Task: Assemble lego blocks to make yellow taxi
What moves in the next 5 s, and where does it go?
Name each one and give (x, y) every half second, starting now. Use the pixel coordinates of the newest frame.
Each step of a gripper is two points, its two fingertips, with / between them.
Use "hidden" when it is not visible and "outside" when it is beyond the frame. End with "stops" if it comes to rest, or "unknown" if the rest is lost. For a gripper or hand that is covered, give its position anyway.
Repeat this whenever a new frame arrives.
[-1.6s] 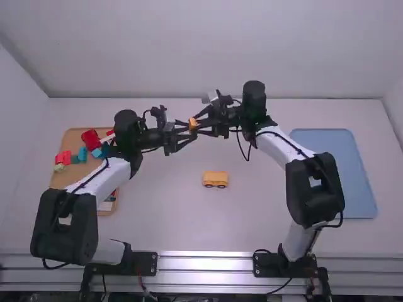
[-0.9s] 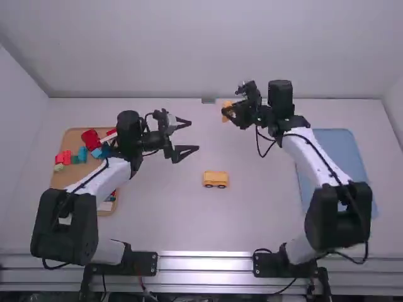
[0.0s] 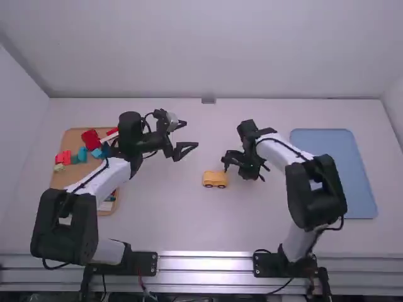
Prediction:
yellow lego brick: hidden hidden (248, 181) (248, 181) (248, 181) (247, 183) (243, 181) (232, 176) (221, 170) (220, 172) (217, 175)
robot's left gripper: (187, 123)/(198, 144) (185, 124)/(197, 143) (185, 126)/(197, 144) (194, 142)/(197, 168) (196, 146)/(197, 171) (198, 147)/(198, 173) (205, 160)/(204, 186) (209, 168)/(210, 191) (211, 167)/(213, 188) (213, 172)/(214, 185) (214, 173)/(214, 186)
robot's right gripper: (245, 177)/(246, 171) (243, 183)/(244, 176) (239, 176)/(243, 154) (246, 185)/(252, 162) (245, 191)/(249, 175) (248, 189)/(250, 178) (249, 188)/(250, 182) (242, 176)/(241, 168) (224, 174)/(223, 167) (222, 172)/(222, 165) (218, 179)/(218, 172)

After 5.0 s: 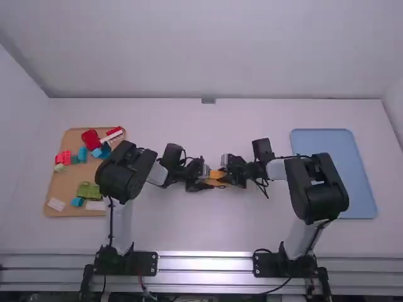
yellow wheeled car base: (215, 179) (215, 179) (214, 179) (214, 179) (214, 179) (215, 179) (217, 181) (216, 181) (215, 180) (225, 174) (280, 148)
robot's left gripper: (214, 173)/(214, 186) (213, 173)/(214, 186) (213, 173)/(213, 186) (213, 173)/(213, 186) (212, 172)/(213, 186) (214, 174)/(214, 187) (214, 175)/(214, 188) (211, 170)/(213, 192) (188, 153)/(198, 177) (137, 141)/(166, 147) (127, 139)/(157, 140)
robot's right gripper: (218, 179)/(218, 172) (217, 179)/(217, 172) (216, 179)/(217, 172) (215, 179)/(215, 172) (215, 180)/(215, 173) (211, 182)/(211, 174) (216, 181)/(216, 161) (226, 187)/(229, 164) (210, 193)/(213, 171) (215, 184)/(217, 174) (272, 147)/(282, 138)

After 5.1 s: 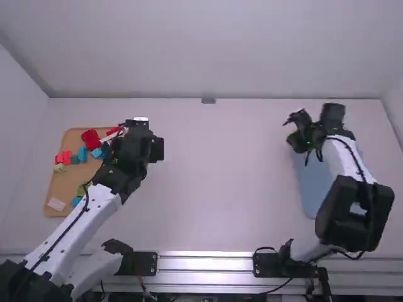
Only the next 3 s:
yellow lego brick: hidden (321, 164) (323, 173) (323, 175) hidden hidden (323, 175)
yellow wheeled car base: (296, 141) (316, 163) (321, 176) (322, 178) hidden hidden (322, 178)
robot's left gripper: (126, 139)/(156, 139) (128, 138)/(157, 136) (128, 140)/(157, 137) (134, 134)/(164, 139) (127, 122)/(156, 127) (110, 137)/(129, 137) (122, 163)/(129, 163)
robot's right gripper: (287, 140)/(299, 132) (311, 158)/(325, 159) (310, 164)/(335, 168) (293, 138)/(321, 134) (277, 127)/(305, 120) (288, 128)/(308, 128) (290, 155)/(298, 155)

